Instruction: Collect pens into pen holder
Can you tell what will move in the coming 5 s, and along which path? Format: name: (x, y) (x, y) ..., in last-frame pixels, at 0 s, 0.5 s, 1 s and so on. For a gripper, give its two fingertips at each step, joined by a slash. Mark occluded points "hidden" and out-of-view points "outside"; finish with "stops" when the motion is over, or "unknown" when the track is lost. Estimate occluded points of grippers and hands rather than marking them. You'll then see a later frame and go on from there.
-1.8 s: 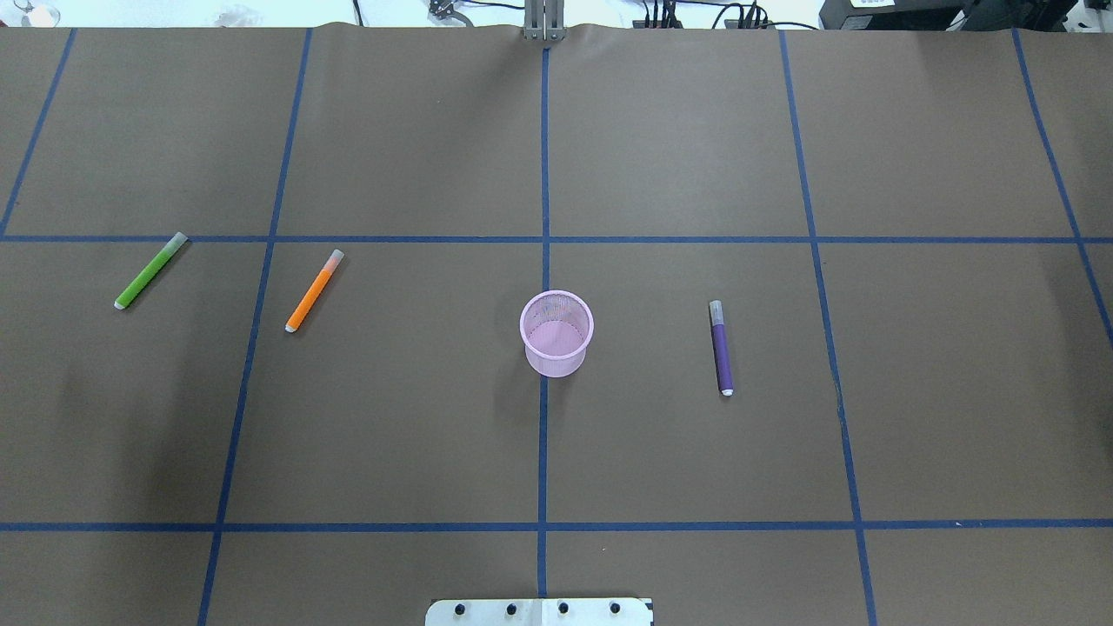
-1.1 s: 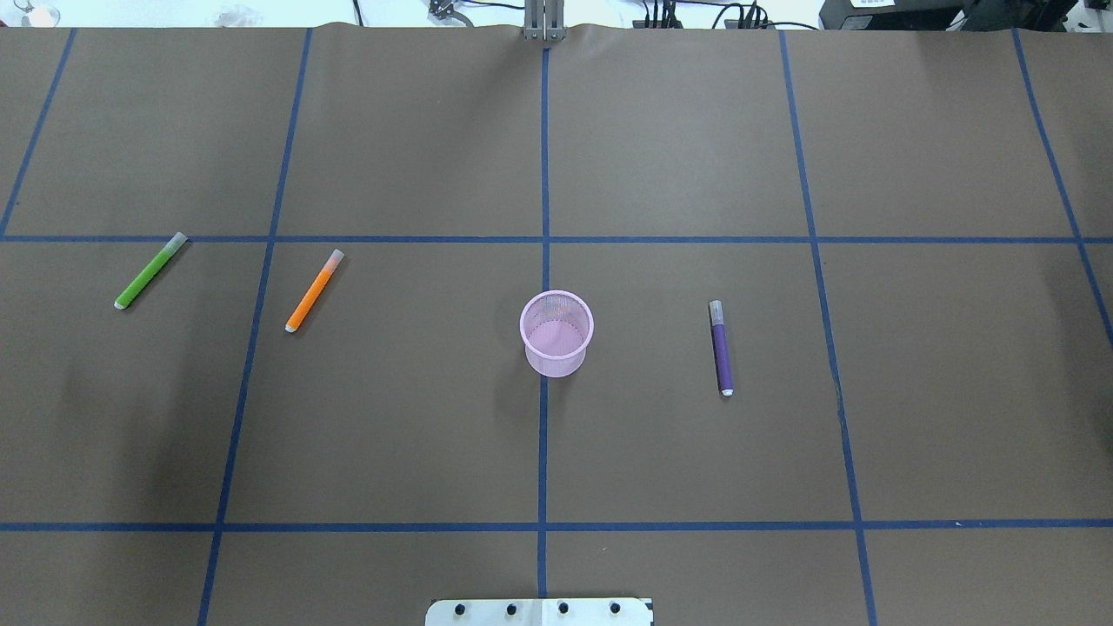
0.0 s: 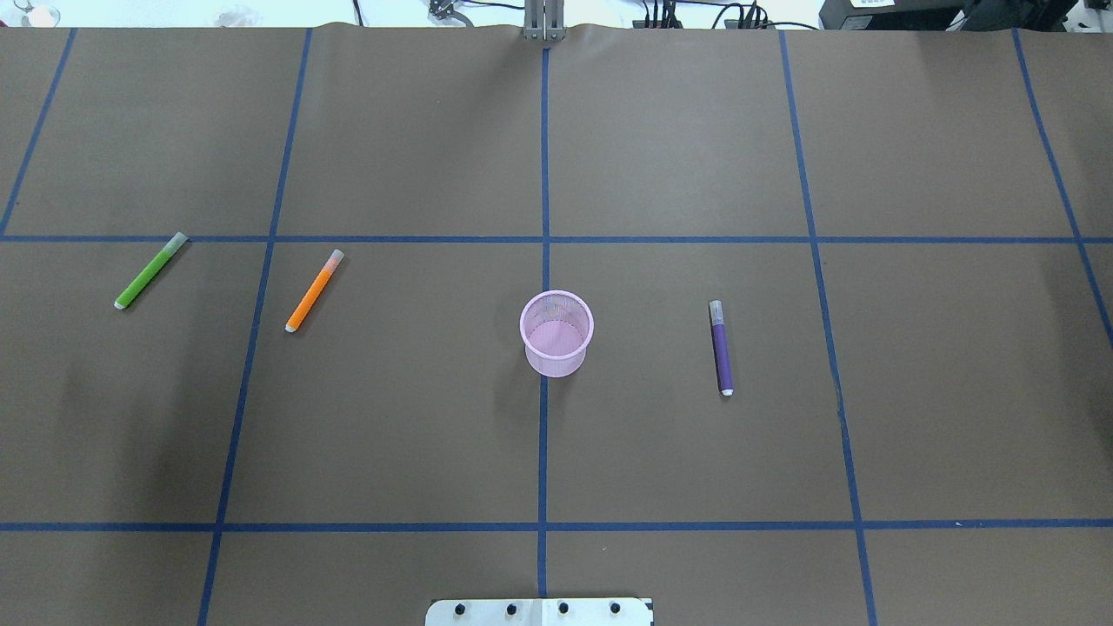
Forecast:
yellow pen: hidden hidden (1103, 156) (952, 143) (740, 160) (606, 242) (568, 280) (565, 292) (563, 305) (561, 318) (560, 322)
robot's left gripper: outside outside outside (67, 215)/(108, 229) (140, 190)/(181, 207) (153, 199)/(195, 217) (148, 200)/(191, 220) (143, 204)/(187, 225) (135, 213)/(176, 242) (144, 216)/(176, 245) (142, 235)/(169, 259)
robot's right gripper: outside outside outside (950, 132)/(961, 129) (728, 149)/(741, 151) (597, 234)/(610, 236) (562, 273)/(575, 274) (562, 280)/(577, 282) (546, 268)/(607, 276) (641, 247)/(712, 253) (748, 231)/(819, 233)

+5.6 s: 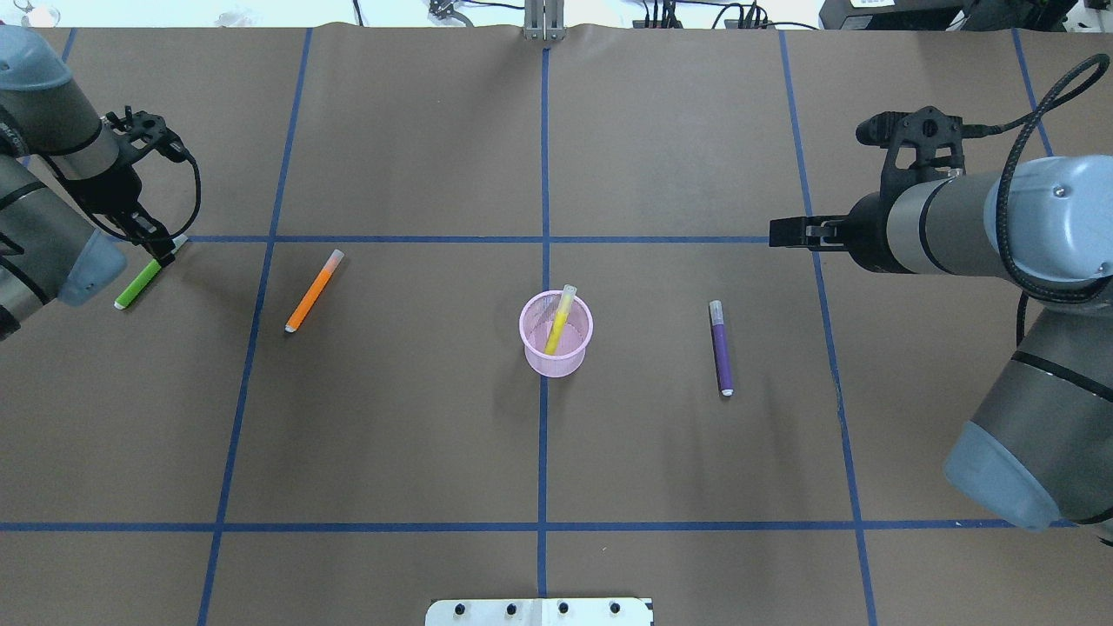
green pen: (151, 271) (151, 271) (150, 271) (162, 255) (244, 220) (421, 196) (546, 228) (553, 261) (560, 294) (564, 320) (562, 323)
robot's left gripper: (144, 242)/(169, 262) (152, 247)/(175, 266) (155, 252)/(173, 267) (163, 253)/(170, 259) (238, 198)/(247, 204) (431, 172)/(440, 179) (549, 210)/(558, 218) (566, 222)/(575, 230) (583, 258)/(593, 266) (575, 265)/(603, 288) (485, 241)/(536, 280)
robot's right gripper: (776, 237)/(848, 239) (782, 239)/(853, 241) (782, 239)/(853, 240) (785, 231)/(857, 233) (801, 219)/(874, 222) (824, 221)/(897, 220) (827, 224)/(899, 222) (827, 225)/(898, 224) (821, 223)/(891, 223) (818, 225)/(887, 225) (786, 254)/(850, 259)

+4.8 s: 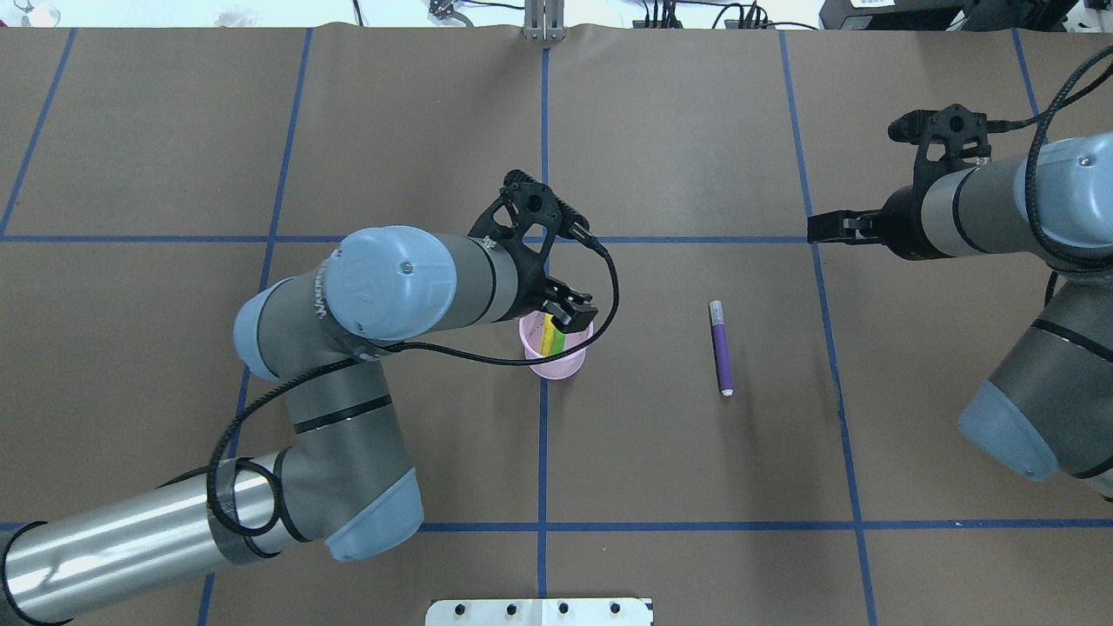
purple pen: (720, 348) (720, 348) (720, 348) (720, 348) (720, 348) (720, 348) (720, 348) (713, 335) (679, 281) (613, 272) (571, 273)
robot's left gripper: (536, 258)/(582, 296) (383, 215)/(434, 248) (316, 204)/(368, 232) (305, 208)/(359, 237) (301, 210)/(356, 239) (300, 211)/(355, 240) (296, 213)/(351, 242) (295, 214)/(349, 243) (296, 215)/(351, 246) stops
robot's right gripper: (811, 235)/(878, 236) (746, 278)/(807, 286) (713, 323)/(773, 327) (703, 331)/(759, 334) (707, 328)/(745, 328) (700, 330)/(733, 330) (703, 337)/(732, 337) (709, 328)/(721, 329) (673, 263)/(686, 264) (600, 244)/(614, 244) (563, 261)/(577, 261)

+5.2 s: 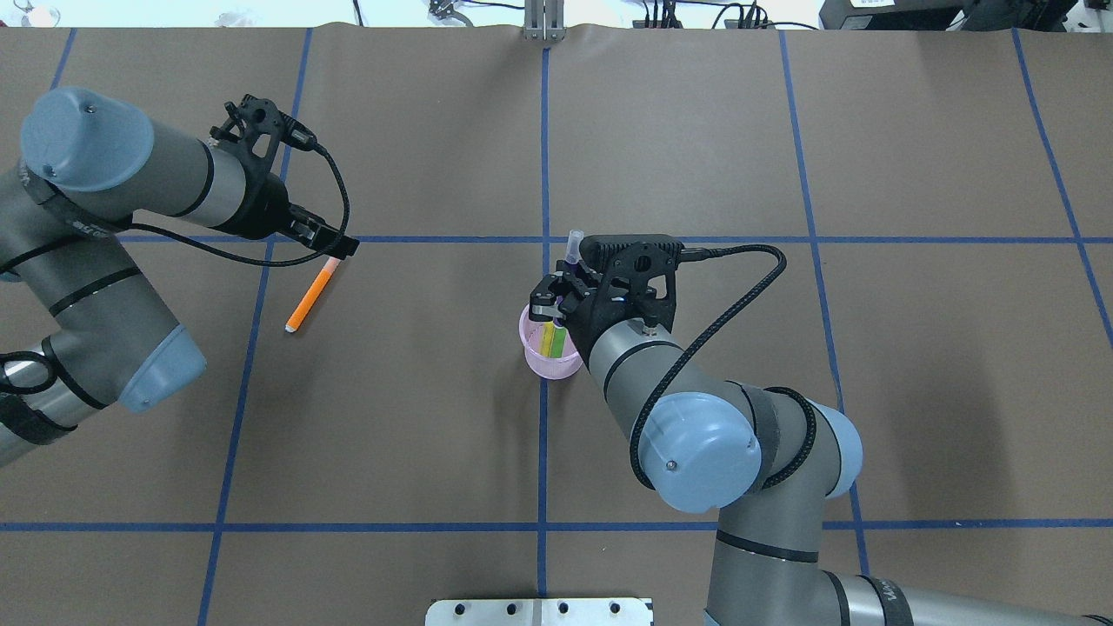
purple pen: (569, 282) (567, 319) stops
orange pen: (315, 290) (315, 290) (315, 290) (315, 290) (315, 290) (315, 290) (315, 290) (312, 291) (316, 288) (381, 263) (482, 224)
robot's left gripper: (305, 216)/(354, 247) (299, 217)/(349, 247) (258, 238)/(309, 266) (267, 238)/(316, 271) (307, 241)/(350, 271) (308, 257)/(347, 284) (306, 267)/(339, 290) (308, 272)/(333, 289) (318, 280)/(327, 285) (381, 246)/(390, 251) (491, 210)/(501, 218)
robot's right gripper: (562, 267)/(576, 266) (559, 266)/(600, 265) (610, 271)/(680, 270) (748, 228)/(814, 238) (821, 234)/(884, 250) stops

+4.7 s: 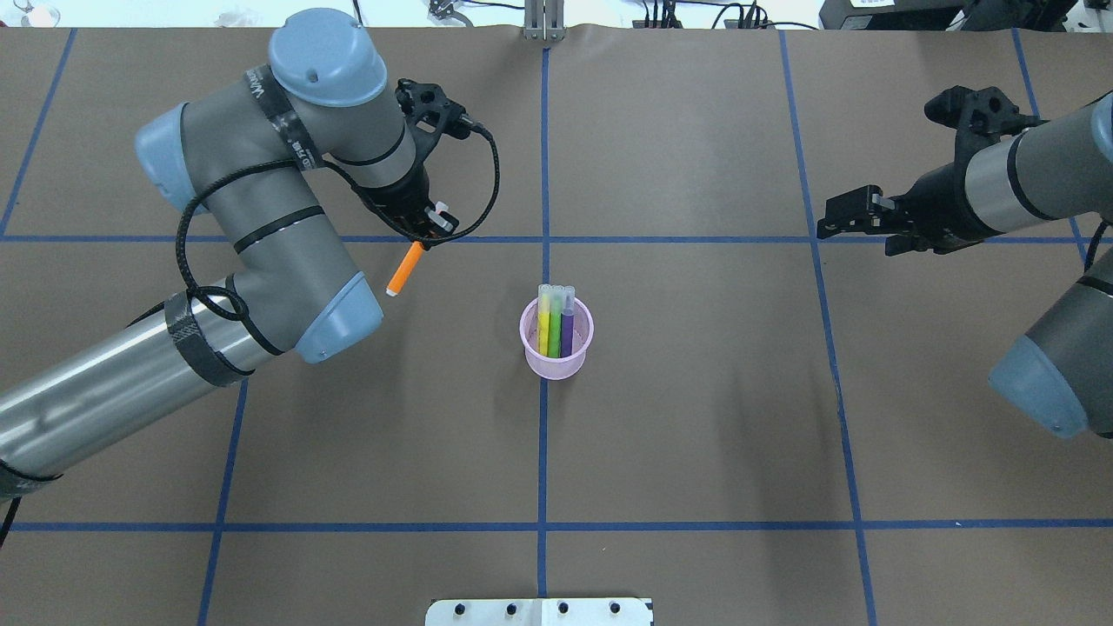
orange pen: (416, 250) (513, 212) (567, 227) (571, 261) (573, 288) (574, 311) (576, 333) stops
robot's left gripper: (421, 237)/(431, 243) (513, 198)/(524, 205) (566, 214)/(577, 222) (576, 248)/(586, 256) (576, 270)/(586, 278) (577, 289)/(587, 297) (558, 290)/(591, 317) (473, 252)/(526, 292) (234, 206)/(290, 232) (8, 224)/(73, 237) outside
robot's right gripper: (821, 232)/(884, 247) (821, 231)/(885, 246) (822, 230)/(885, 246) (822, 230)/(885, 246) (822, 230)/(885, 246) (822, 230)/(885, 246) (823, 229)/(886, 244) (851, 214)/(915, 230) (958, 197)/(1024, 199) (1107, 188)/outside outside

